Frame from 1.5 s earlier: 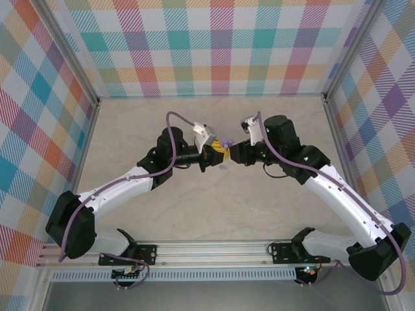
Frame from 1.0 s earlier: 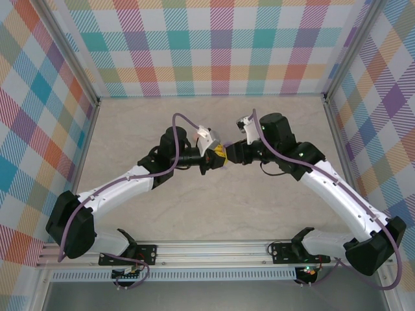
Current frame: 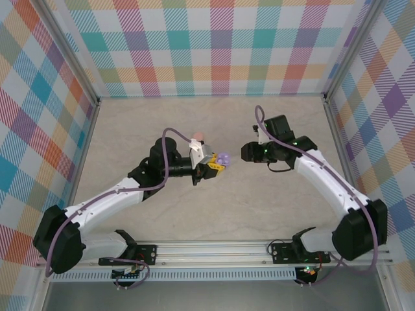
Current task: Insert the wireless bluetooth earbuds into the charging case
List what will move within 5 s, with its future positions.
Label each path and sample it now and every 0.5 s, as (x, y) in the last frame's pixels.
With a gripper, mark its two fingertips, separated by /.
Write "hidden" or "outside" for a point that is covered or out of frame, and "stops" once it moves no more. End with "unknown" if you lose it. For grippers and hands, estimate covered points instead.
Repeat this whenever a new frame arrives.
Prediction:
purple charging case: (222, 159) (219, 165) (215, 171) (214, 173) (214, 173) (215, 174) stops
purple earbud: (220, 156) (217, 162) (213, 167) (212, 169) (212, 169) (213, 170) stops
robot's left gripper: (223, 163)/(224, 167) (217, 173)/(218, 176) (214, 176)/(215, 180) (214, 177)/(214, 181) stops
robot's right gripper: (242, 154)/(251, 154) (228, 166)/(236, 166) (218, 169)/(227, 168) (217, 168)/(225, 166) (218, 167)/(225, 165) (229, 165)/(234, 164) (230, 165)/(239, 164) (232, 167)/(239, 166) (229, 164)/(237, 163) stops

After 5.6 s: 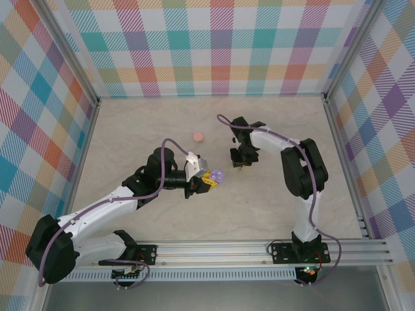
purple charging case: (217, 176) (217, 172) (218, 170) (220, 169) (221, 164) (222, 159) stops
purple earbud: (241, 168) (240, 164) hidden hidden (230, 157) (228, 162) (226, 163) stops
purple earbud: (215, 172) (215, 168) (216, 167) (217, 165) (219, 161) (220, 156) stops
robot's left gripper: (216, 179)/(216, 183) (216, 176)/(217, 180) (217, 174)/(218, 178) (220, 173)/(221, 177) (222, 168)/(223, 171) (223, 163)/(224, 166) (224, 162)/(225, 165) stops
robot's right gripper: (237, 166)/(241, 166) (238, 158)/(242, 157) (240, 147)/(244, 146) (234, 146)/(237, 145) (229, 150)/(232, 149) (225, 152)/(229, 151) stops

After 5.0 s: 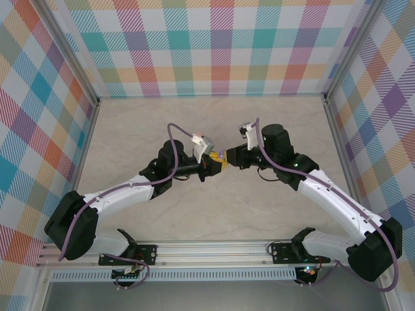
purple charging case: (222, 156) (223, 155) (224, 155) (225, 157) (227, 159) (228, 160) (229, 161) (229, 159) (228, 156) (222, 149) (217, 151)
robot's left gripper: (225, 160)/(226, 162) (225, 159)/(226, 162) (225, 159)/(226, 162) (224, 159)/(225, 162) (226, 163)/(227, 166) (228, 166)/(229, 169) (229, 166)/(229, 169) (230, 165)/(230, 168) (229, 158)/(230, 160) (221, 152)/(224, 152) (220, 155)/(222, 154)
robot's right gripper: (224, 154)/(227, 152) (222, 158)/(229, 155) (225, 159)/(234, 155) (234, 155)/(244, 153) (239, 155)/(244, 154) (233, 156)/(237, 154) (231, 156)/(234, 154) (232, 155)/(235, 153) (242, 152)/(247, 151) (248, 154)/(254, 153) (248, 156)/(255, 155)

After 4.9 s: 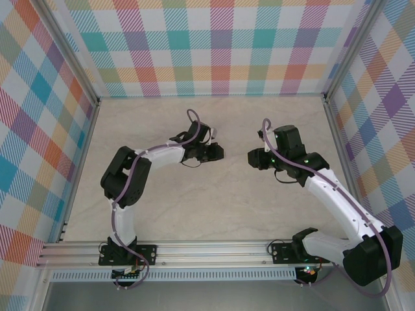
robot's left gripper: (219, 156)/(222, 155) (217, 154)/(220, 153) (212, 153)/(221, 151) (190, 150)/(204, 149) (159, 153)/(176, 153) (138, 157)/(160, 157) (136, 153)/(158, 153) (140, 154)/(162, 156) (136, 154)/(157, 154) stops
robot's right gripper: (248, 156)/(255, 155) (248, 159)/(255, 158) (249, 161)/(257, 159) (260, 159)/(270, 158) (275, 158)/(285, 158) (288, 156)/(300, 158) (284, 153)/(298, 156) (279, 147)/(294, 149) (279, 148)/(294, 149) (273, 149)/(294, 149) (273, 149)/(294, 149)

